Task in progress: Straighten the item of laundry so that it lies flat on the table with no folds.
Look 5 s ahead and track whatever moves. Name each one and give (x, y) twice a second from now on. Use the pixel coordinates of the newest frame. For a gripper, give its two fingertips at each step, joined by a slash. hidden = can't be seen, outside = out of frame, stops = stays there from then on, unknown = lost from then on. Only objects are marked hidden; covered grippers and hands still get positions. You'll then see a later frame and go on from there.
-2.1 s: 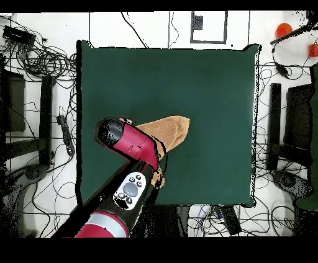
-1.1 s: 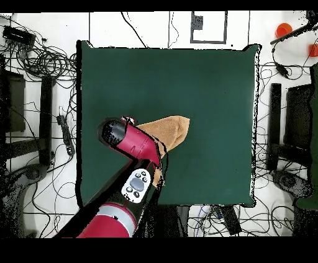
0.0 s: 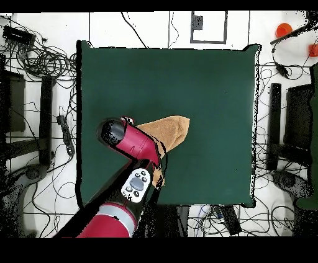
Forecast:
gripper: (132, 125)/(129, 134) (131, 126)/(128, 135) (130, 126)/(127, 135) (130, 131)/(127, 140) stops

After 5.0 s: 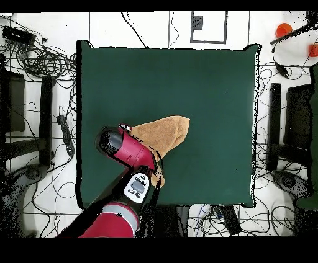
tan cloth towel: (156, 143) (156, 143) (156, 143) (156, 143) (156, 144) (158, 144) (159, 144) (160, 144) (160, 143) (161, 141) (161, 140)
gripper: (130, 132)/(127, 141) (130, 132)/(127, 140) (130, 132)/(127, 140) (130, 132)/(127, 140) (129, 135)/(128, 137) (132, 135)/(132, 135) (133, 134)/(133, 134) (132, 134)/(132, 134) (131, 133)/(131, 133) (134, 120)/(134, 120) (135, 115)/(135, 115)

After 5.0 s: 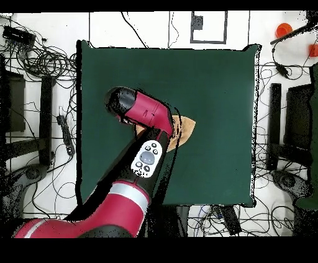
tan cloth towel: (161, 140) (162, 139) (162, 138) (161, 135) (160, 132) (158, 128) (157, 125) (156, 123) (154, 119) (152, 117) (151, 116)
gripper: (135, 115)/(135, 115) (137, 116)/(137, 116) (137, 113)/(137, 113) (137, 111)/(137, 111) (136, 104)/(136, 104) (133, 96)/(133, 96) (134, 92)/(134, 92) (133, 91)/(133, 91) (127, 88)/(127, 88) (123, 86)/(123, 86) (124, 86)/(124, 86)

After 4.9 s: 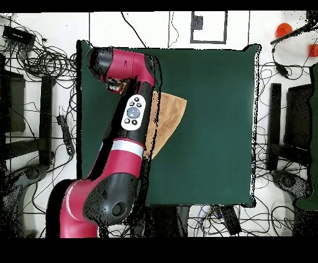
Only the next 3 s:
gripper: (124, 86)/(124, 86) (126, 85)/(126, 85) (127, 83)/(127, 83) (128, 81)/(128, 81) (129, 80)/(128, 82) (130, 77)/(127, 86) (130, 77)/(127, 86)

